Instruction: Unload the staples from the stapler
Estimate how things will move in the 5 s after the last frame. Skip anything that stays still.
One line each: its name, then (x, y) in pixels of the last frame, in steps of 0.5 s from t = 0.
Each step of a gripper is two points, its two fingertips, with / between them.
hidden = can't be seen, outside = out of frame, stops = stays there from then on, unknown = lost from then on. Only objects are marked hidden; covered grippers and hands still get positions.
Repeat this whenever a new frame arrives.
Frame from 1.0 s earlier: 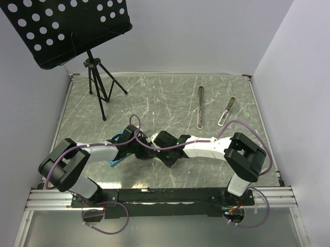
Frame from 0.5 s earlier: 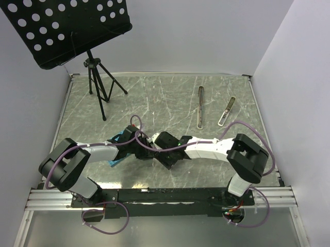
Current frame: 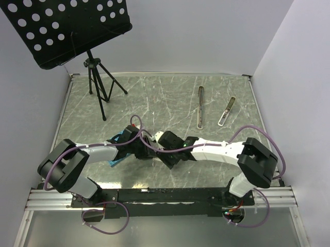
robot's right gripper: (167, 164)/(173, 157) (167, 165)/(171, 160) (167, 164)/(169, 160) (167, 164)/(169, 160) (167, 164)/(169, 161) (166, 165)/(169, 161) (166, 165)/(169, 161) (166, 165)/(169, 161) (167, 164)/(176, 155) (176, 167)/(186, 161) (172, 165)/(183, 160)

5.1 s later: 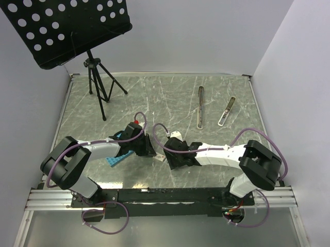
robot's left gripper: (154, 154)/(156, 154) (156, 154)/(157, 154) (156, 155)/(158, 155) (155, 156)/(160, 154) (133, 140)/(145, 137) (115, 130)/(131, 129) (112, 130)/(128, 129) (112, 130)/(128, 129) (114, 131)/(131, 130) (129, 126)/(143, 132) (132, 127)/(145, 133)
robot's right gripper: (172, 164)/(183, 160) (168, 161)/(179, 157) (168, 158)/(179, 155) (172, 157)/(184, 155) (158, 155)/(173, 151) (156, 158)/(171, 152) (157, 160)/(171, 155) (158, 161)/(167, 158) (155, 162)/(170, 156) (173, 140)/(190, 135) (181, 143)/(198, 139)

